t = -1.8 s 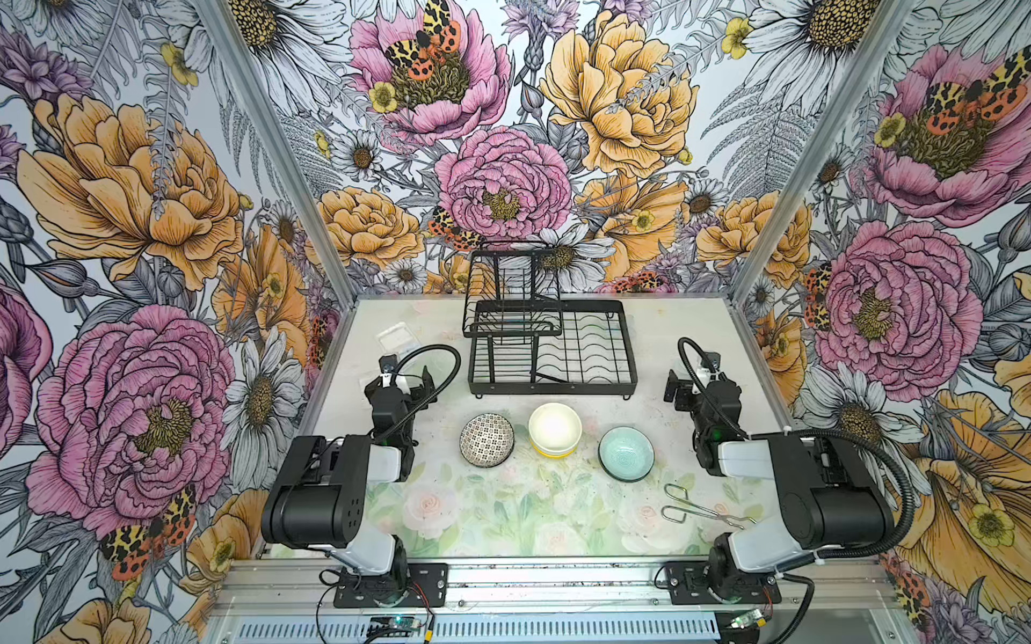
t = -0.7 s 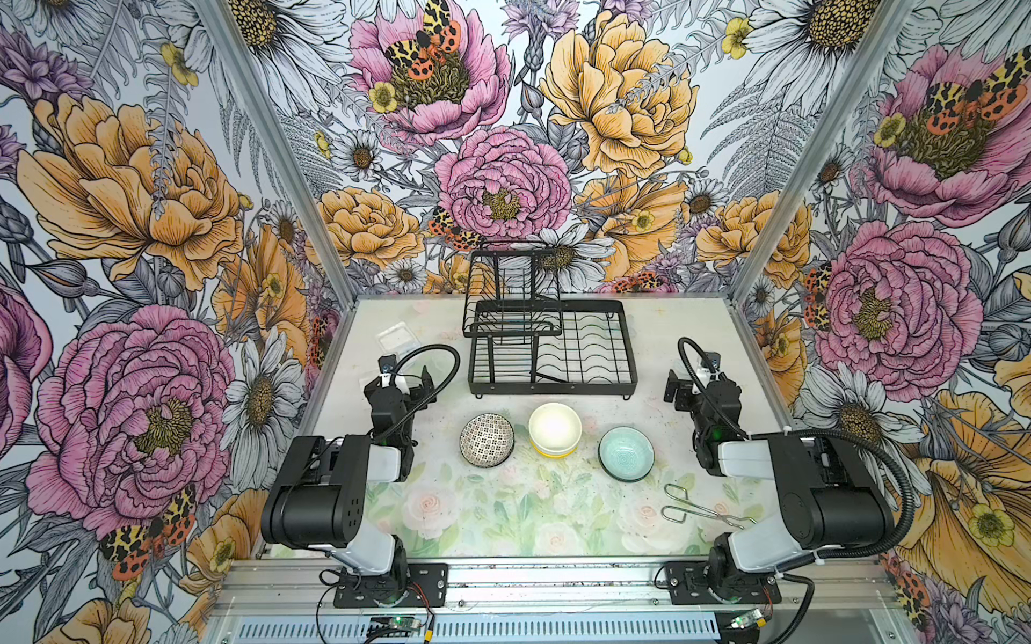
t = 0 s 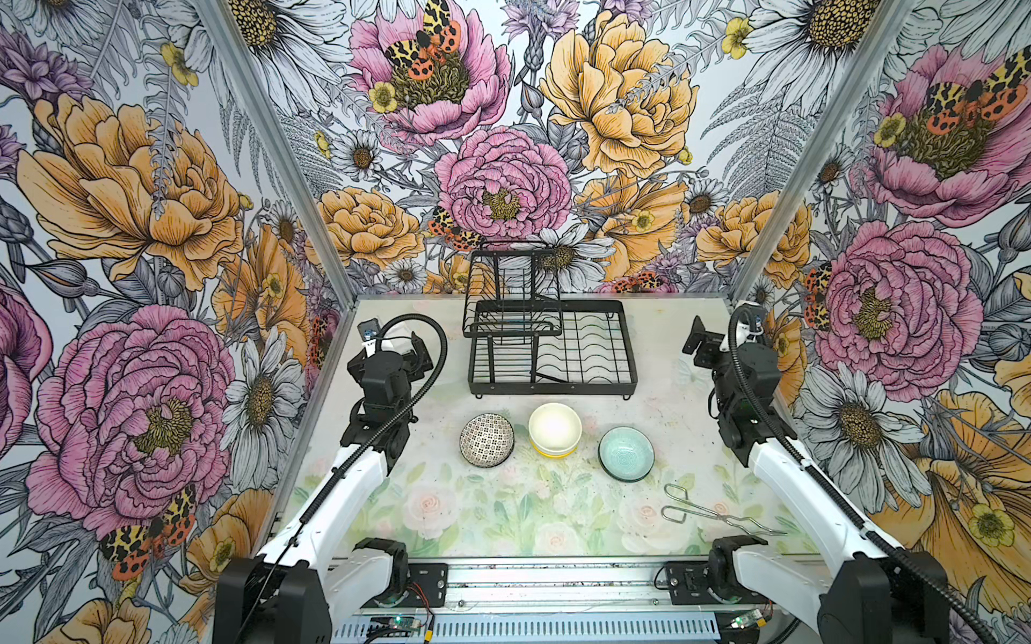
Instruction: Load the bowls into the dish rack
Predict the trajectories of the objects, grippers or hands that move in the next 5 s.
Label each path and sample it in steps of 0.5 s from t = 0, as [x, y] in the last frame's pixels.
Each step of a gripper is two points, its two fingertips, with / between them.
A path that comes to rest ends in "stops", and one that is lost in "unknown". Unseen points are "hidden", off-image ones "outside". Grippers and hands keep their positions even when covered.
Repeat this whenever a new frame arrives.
white bowl with brown pattern: [487, 438] [487, 438] [487, 438] [487, 438] [487, 438] [487, 438] [490, 438] [490, 438] [489, 439] [489, 433] [492, 418]
robot's left gripper: [369, 350]/[414, 336] [408, 411]/[451, 397] [441, 446]/[476, 436] [453, 449]/[472, 444] [460, 451]/[471, 448] [462, 453]/[469, 451] [465, 448]/[467, 447] [466, 447]/[467, 446] [461, 448]/[463, 447] [460, 445]/[462, 445] [465, 424]/[467, 423]
robot's right gripper: [696, 319]/[745, 329] [654, 351]/[699, 355] [643, 367]/[687, 370] [640, 371]/[682, 373] [637, 373]/[680, 375] [639, 382]/[682, 384] stops

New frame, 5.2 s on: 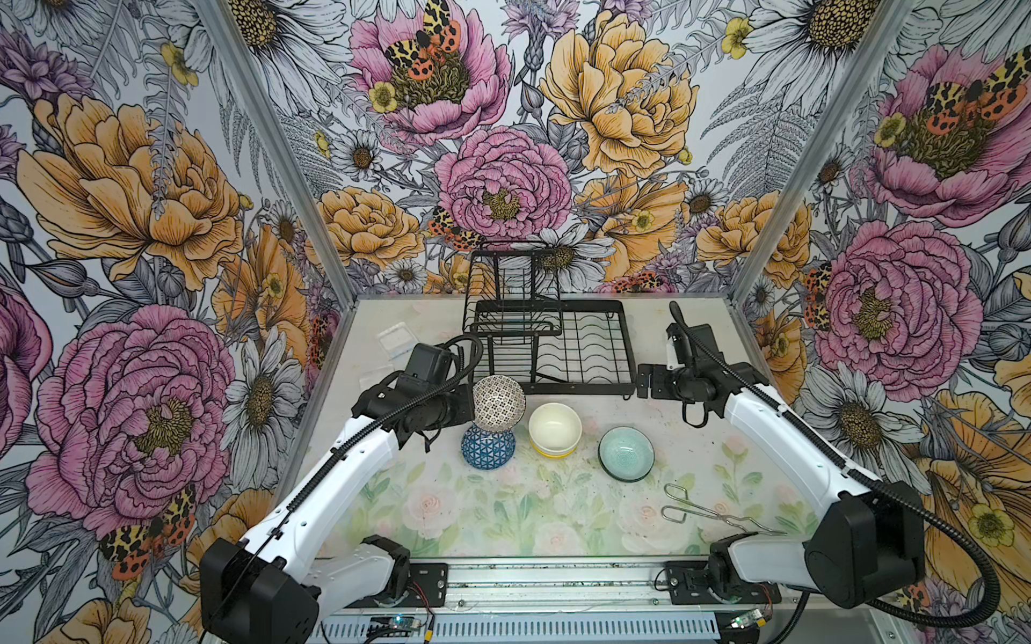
white bowl with brown pattern: [496, 402] [540, 399] [583, 370] [604, 335] [601, 317] [606, 316] [607, 316] [610, 317] [612, 318] [608, 312] [593, 308]
robot's left gripper: [469, 408]/[471, 407] [510, 395]/[512, 395] [554, 358]/[556, 359] [576, 320]/[577, 320] [576, 302]/[577, 303] [581, 300]/[582, 300] [584, 300]/[585, 301] [590, 300]/[591, 301] [560, 274]/[600, 291] [424, 287]/[470, 287] [415, 349]/[456, 340]
robot's right gripper: [637, 382]/[679, 383] [633, 374]/[675, 375] [640, 366]/[683, 367] [654, 339]/[700, 342] [655, 320]/[689, 325] [631, 316]/[654, 322] [618, 319]/[632, 323] [628, 320]/[630, 321] [627, 322]/[629, 322] [632, 300]/[636, 299] [612, 300]/[615, 299]

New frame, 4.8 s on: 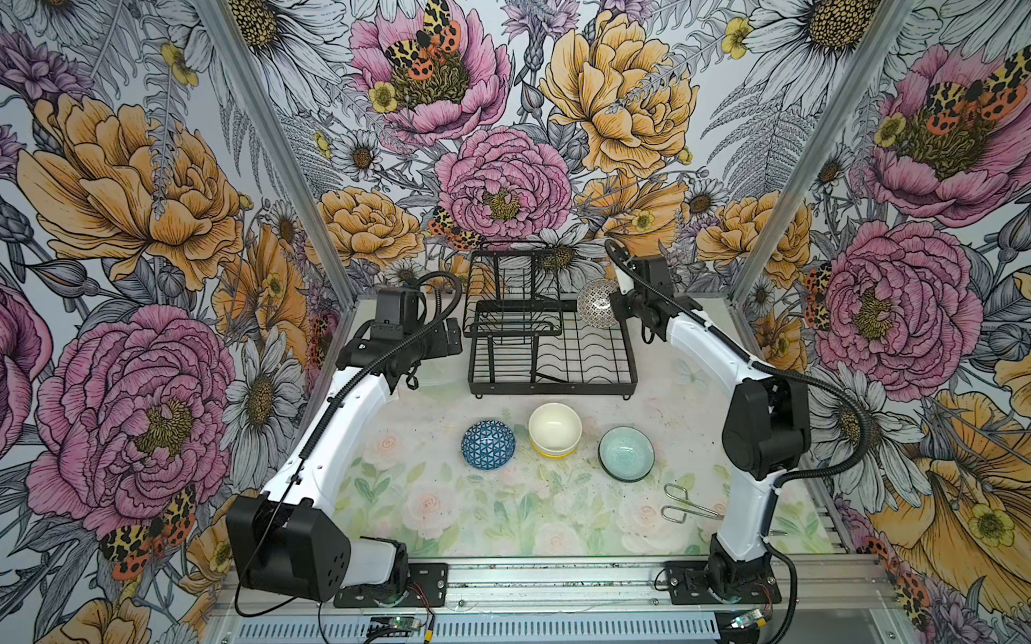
white bowl with brown pattern: [601, 304] [582, 314] [575, 316] [568, 317] [563, 317] [557, 318] [551, 319] stops
robot's right gripper: [620, 293]/[623, 292] [598, 298]/[600, 297] [582, 297]/[584, 295] [579, 297]/[581, 295] [578, 296]/[580, 294] [569, 297]/[571, 295] [564, 300]/[566, 298] [556, 309]/[558, 307] [555, 311]/[560, 306] [549, 324]/[572, 300] [559, 331]/[588, 306]

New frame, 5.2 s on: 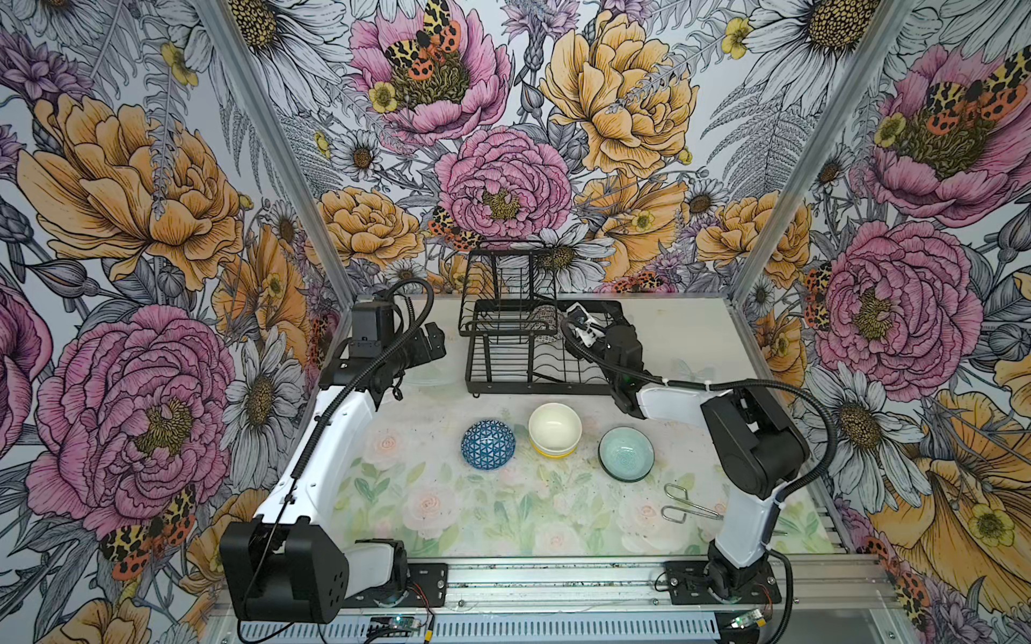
cream bowl: [554, 427] [554, 427] [554, 427] [555, 427] [562, 428] [560, 427] [560, 419] [566, 394] [573, 389] [583, 388] [585, 385]
robot's left gripper: [402, 348]/[442, 335] [407, 360]/[450, 350] [485, 394]/[526, 397] [532, 422]/[551, 424] [539, 423]/[545, 424] [537, 426]/[539, 426] [538, 417]/[540, 417] [543, 387]/[545, 388] [544, 383]/[546, 384] [558, 380]/[560, 381] [561, 377]/[563, 378]
robot's right gripper: [570, 328]/[604, 305] [595, 330]/[639, 315] [607, 376]/[651, 368] [604, 381]/[647, 375] [604, 381]/[647, 376] [604, 385]/[647, 380] [605, 388]/[647, 385] [603, 389]/[644, 387] [606, 375]/[642, 374] [607, 375]/[629, 374] [601, 375]/[620, 375]

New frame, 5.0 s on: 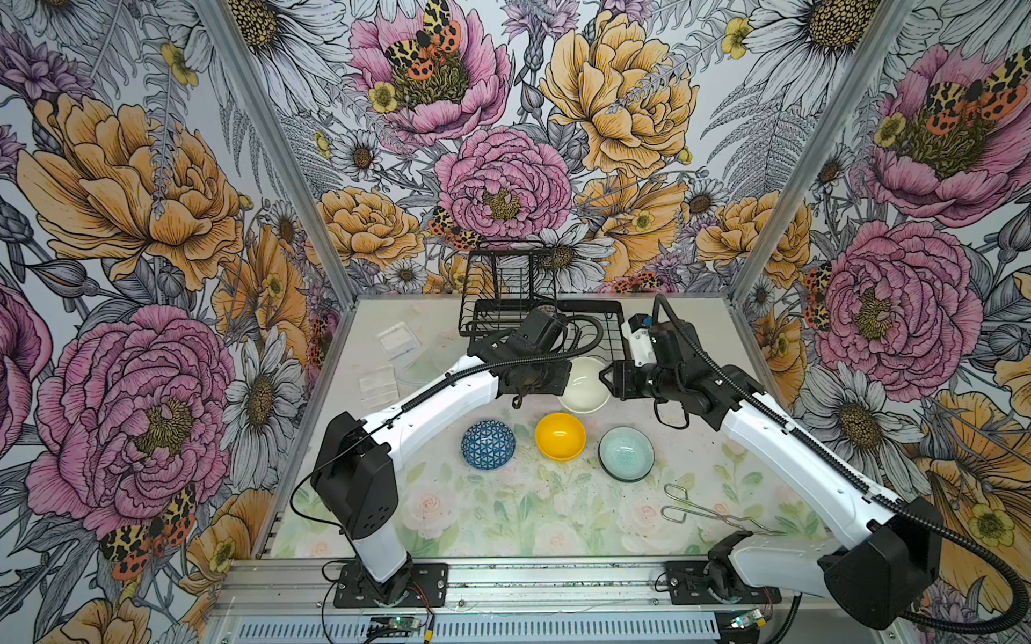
cream bowl: [585, 385] [588, 382] [591, 383] [595, 385] [596, 386] [604, 388] [607, 359] [583, 354] [580, 354] [575, 353] [567, 348]
robot's left gripper: [561, 377]/[563, 378] [564, 372]/[566, 373] [566, 371]/[568, 372] [557, 363]/[582, 372] [551, 351]/[591, 368] [497, 330]/[543, 343] [413, 364]/[459, 359] [409, 379]/[452, 370] stops
robot's right gripper: [601, 375]/[620, 375] [604, 374]/[613, 373] [608, 377]/[615, 377] [612, 381]/[617, 381] [615, 383]/[619, 383] [624, 383]/[628, 383] [628, 344]/[632, 342] [598, 335]/[601, 333] [585, 325]/[588, 323] [579, 325]/[581, 322] [569, 323]/[572, 321]

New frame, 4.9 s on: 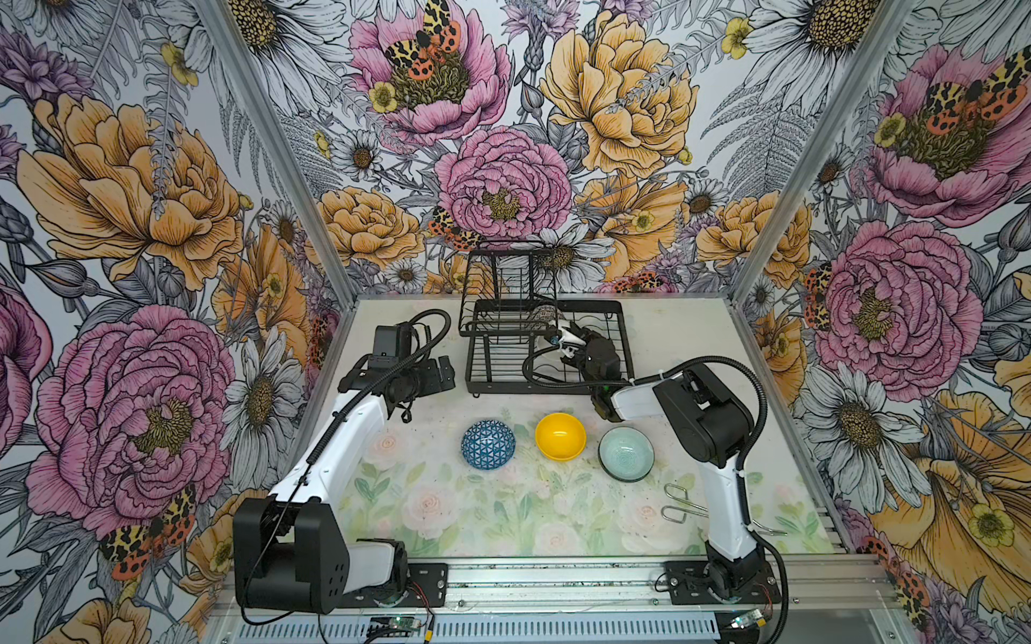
cream bowl: [569, 349] [561, 344] [555, 340] stops
robot's right gripper: [571, 324]/[574, 322] [560, 320]/[563, 317] [555, 319]/[557, 316] [552, 317]/[554, 315] [551, 314]/[553, 312] [552, 318]/[554, 315] [552, 322]/[554, 319] stops

